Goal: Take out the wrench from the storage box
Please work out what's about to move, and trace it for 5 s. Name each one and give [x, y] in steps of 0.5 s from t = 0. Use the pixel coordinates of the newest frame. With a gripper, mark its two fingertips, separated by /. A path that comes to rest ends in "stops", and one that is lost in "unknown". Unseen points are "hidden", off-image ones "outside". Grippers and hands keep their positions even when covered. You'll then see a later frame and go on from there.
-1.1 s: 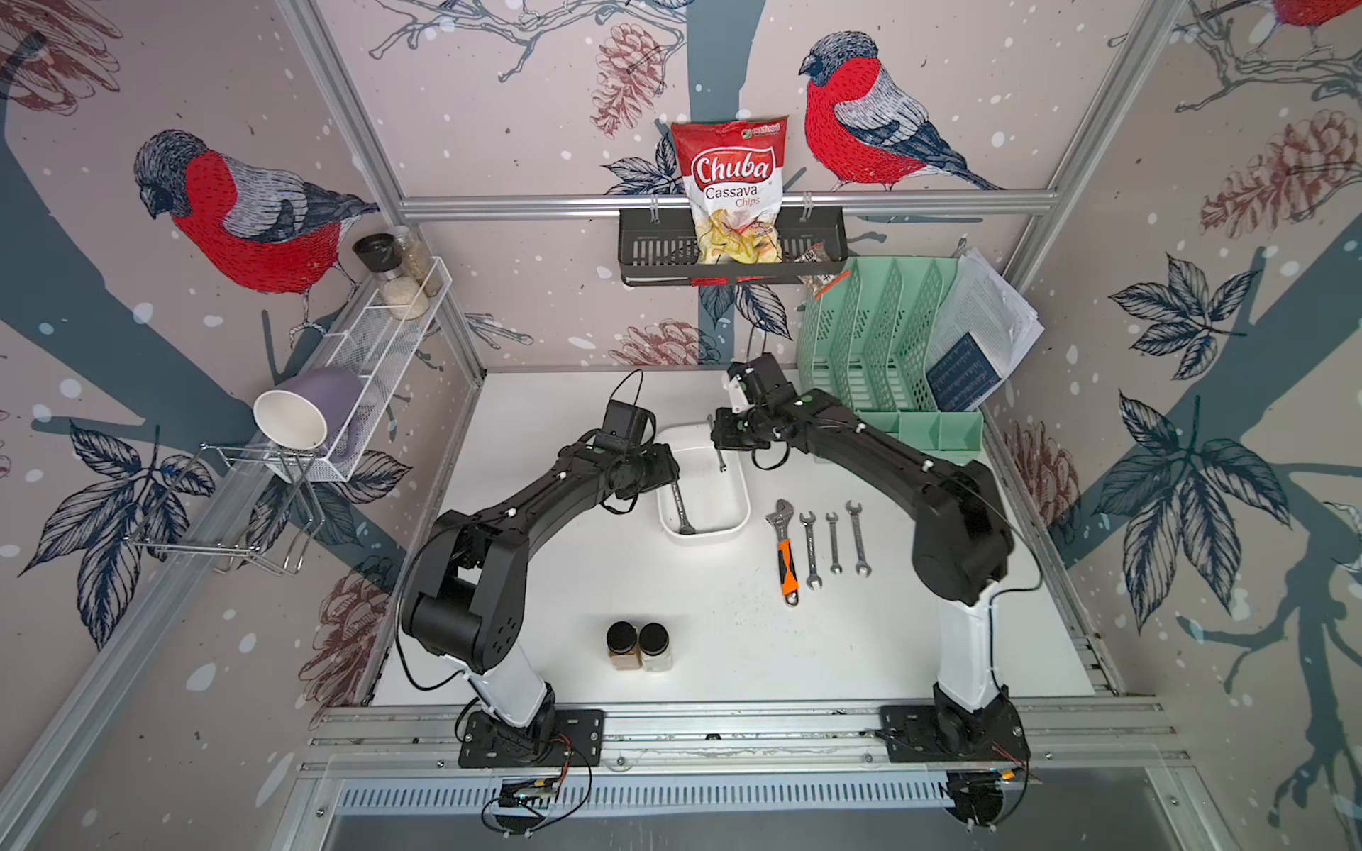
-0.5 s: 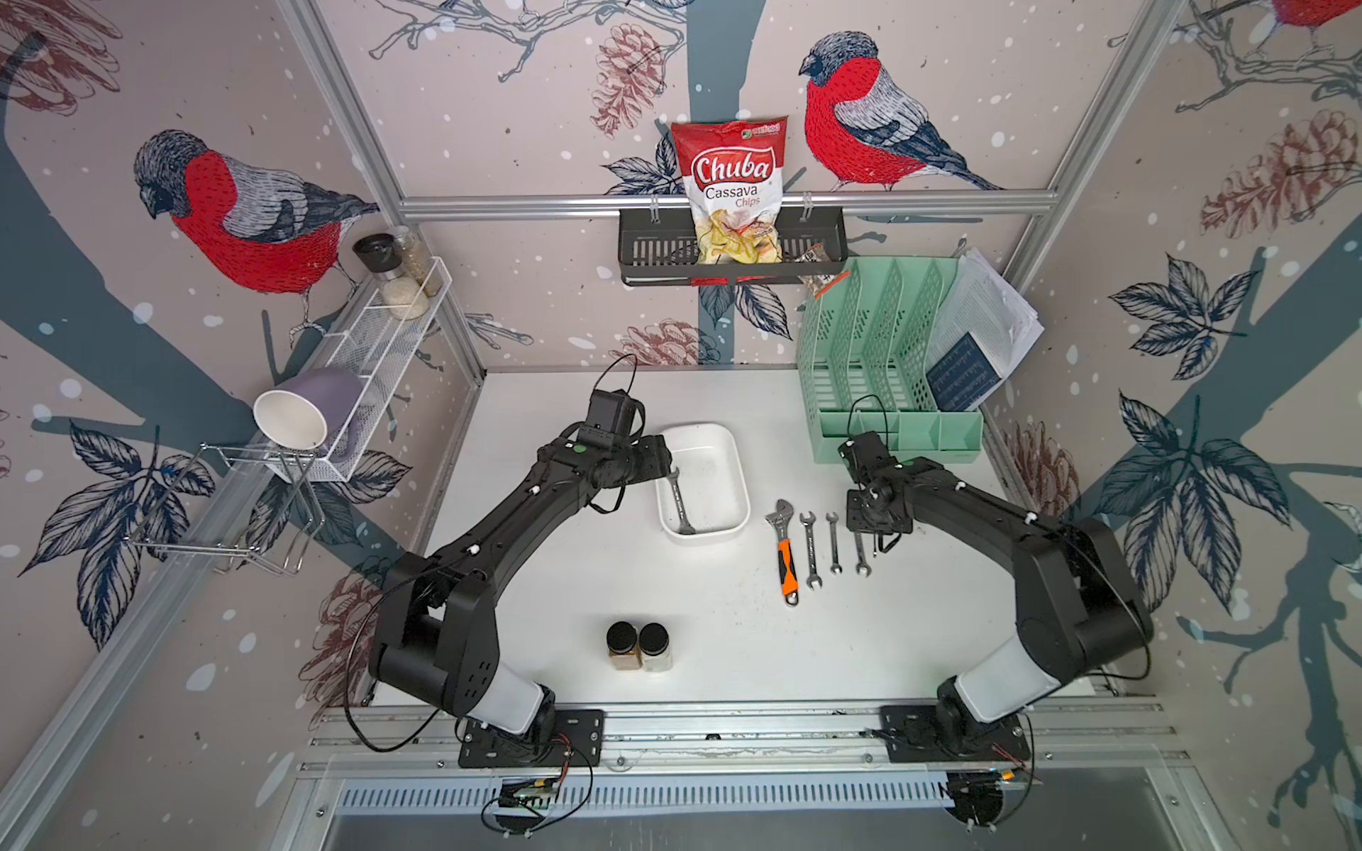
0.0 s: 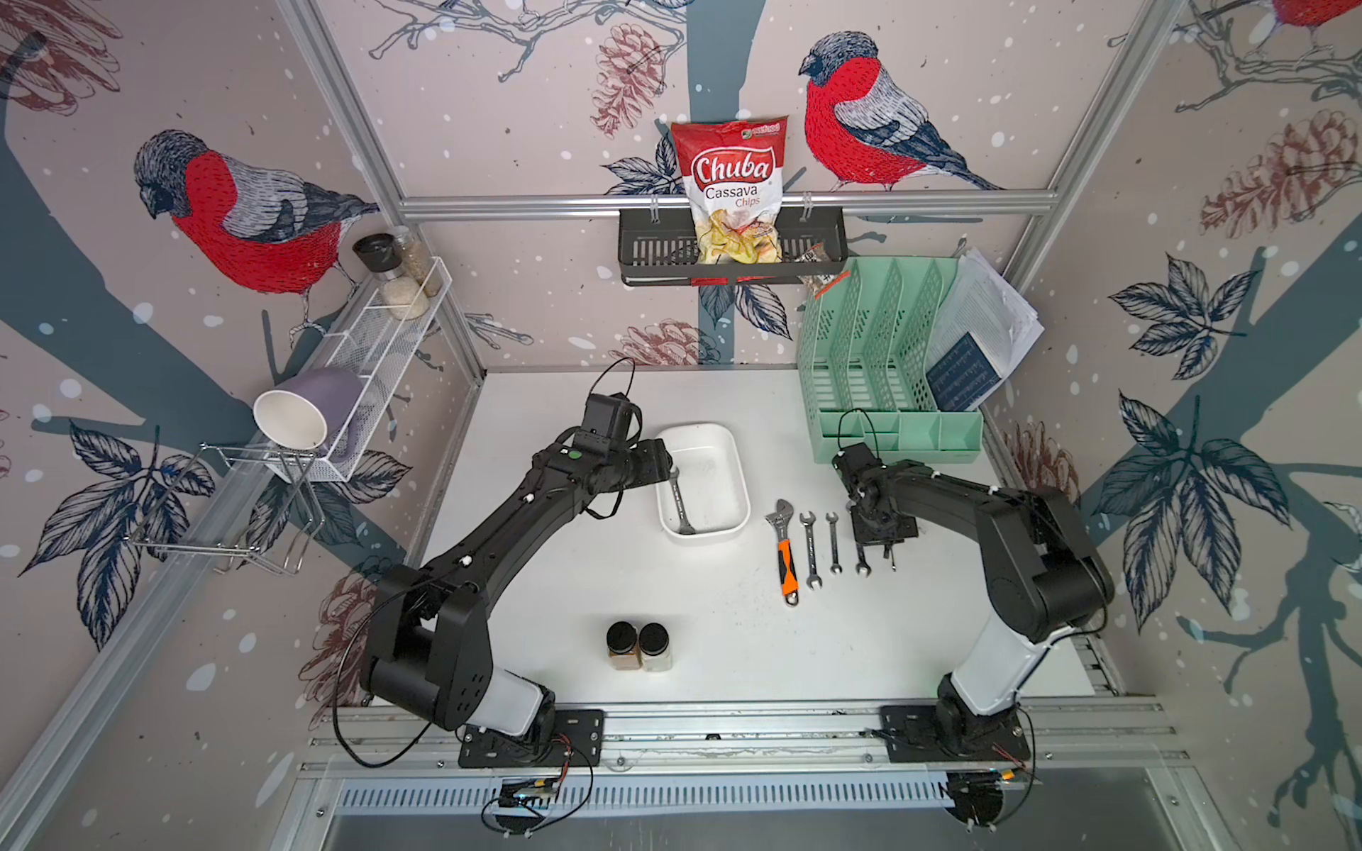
large silver wrench: [679, 498] [679, 498] [679, 498] [679, 498] [693, 497] [710, 495] [715, 494] [715, 490] [715, 475] [728, 466] [801, 496]
robot's left gripper: [637, 469]/[671, 461] [637, 469]/[671, 461] [621, 469]/[654, 460] [612, 471]/[645, 461] stops
robot's right gripper: [886, 535]/[892, 535] [871, 501]/[888, 500] [693, 464]/[708, 461] [671, 489]/[686, 484] [673, 498]/[684, 494] [705, 491]/[713, 488] [703, 490]/[712, 487] [703, 486]/[711, 483] [702, 469]/[710, 466] [709, 445]/[717, 444] [783, 466]/[792, 465]

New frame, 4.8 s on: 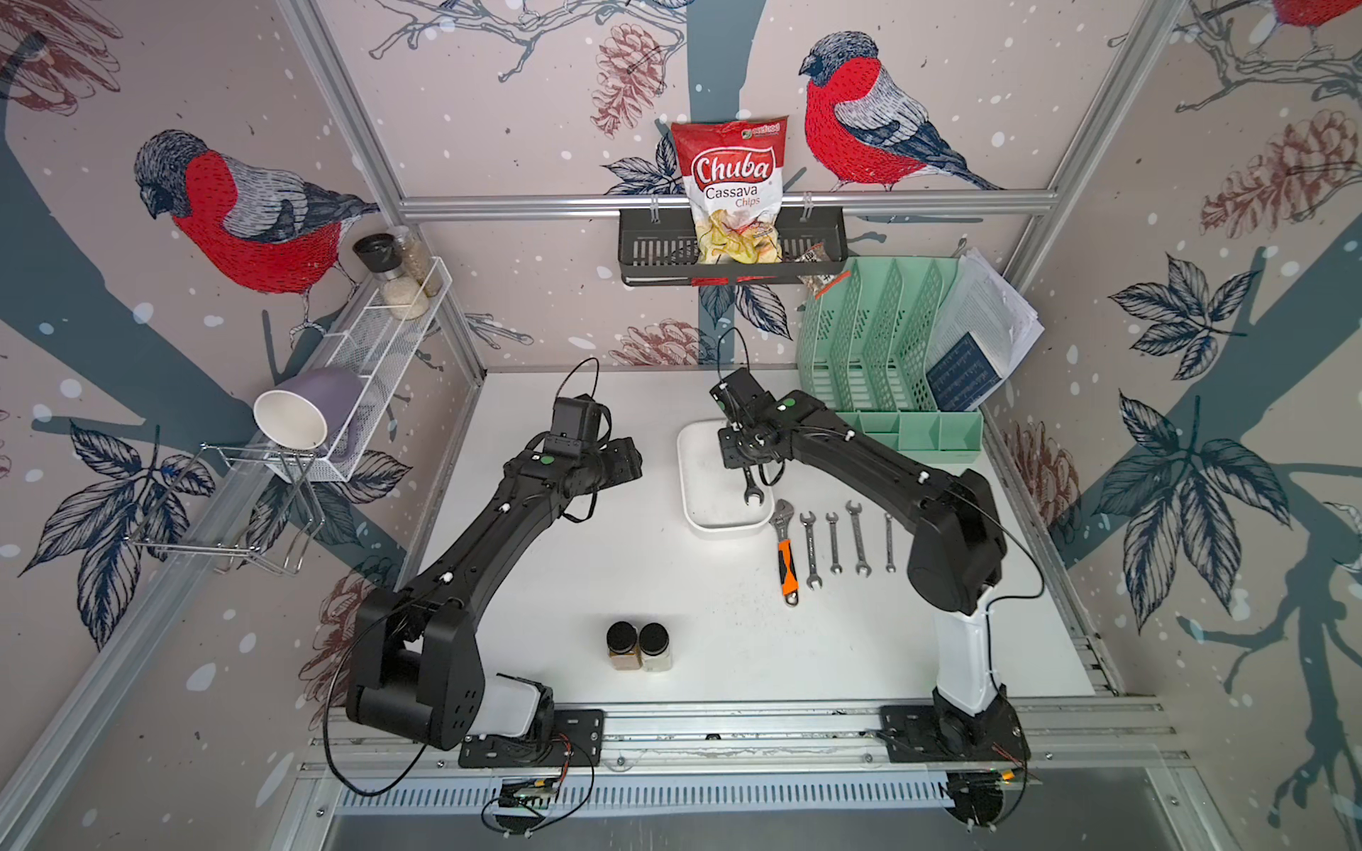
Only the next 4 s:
large silver wrench: [747, 470] [883, 534] [921, 550] stops
robot's left gripper: [607, 469]/[640, 458] [612, 461]/[646, 451] [609, 467]/[644, 459] [596, 464]/[644, 453] [551, 479]/[600, 471] [551, 450]/[601, 455] [549, 489]/[596, 493] [532, 479]/[582, 476] [530, 479]/[580, 475]
robot's right gripper: [736, 451]/[745, 449] [874, 512]/[884, 512] [921, 538]/[931, 538] [912, 525]/[937, 524] [905, 496]/[964, 508] [913, 481]/[968, 496] [912, 469]/[966, 484] stops

